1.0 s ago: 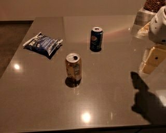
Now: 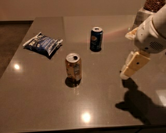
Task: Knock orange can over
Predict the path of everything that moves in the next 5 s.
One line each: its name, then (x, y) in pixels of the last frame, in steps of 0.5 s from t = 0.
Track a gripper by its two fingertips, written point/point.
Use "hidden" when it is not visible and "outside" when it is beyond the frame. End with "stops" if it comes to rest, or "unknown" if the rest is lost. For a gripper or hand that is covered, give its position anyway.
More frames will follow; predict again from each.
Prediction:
orange can: (74, 68) (74, 68) (74, 68) (74, 68) (74, 68) (75, 67) (77, 65) (82, 58) (89, 57) (95, 59) (99, 63)
robot gripper: (123, 77)/(126, 36) (107, 76)/(114, 40) (89, 76)/(99, 41) (74, 77)/(85, 41) (67, 78)/(77, 45) (65, 74)/(73, 49) (69, 66)/(73, 51) (73, 60)/(77, 45) (79, 60)/(81, 46) (87, 64)/(88, 49) (91, 69)/(91, 54)

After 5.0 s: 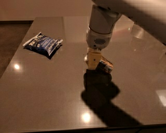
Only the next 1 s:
orange can: (99, 63) (98, 66) (95, 67)
robot gripper: (91, 69)/(91, 54) (93, 73)/(93, 55) (95, 79)/(96, 51)

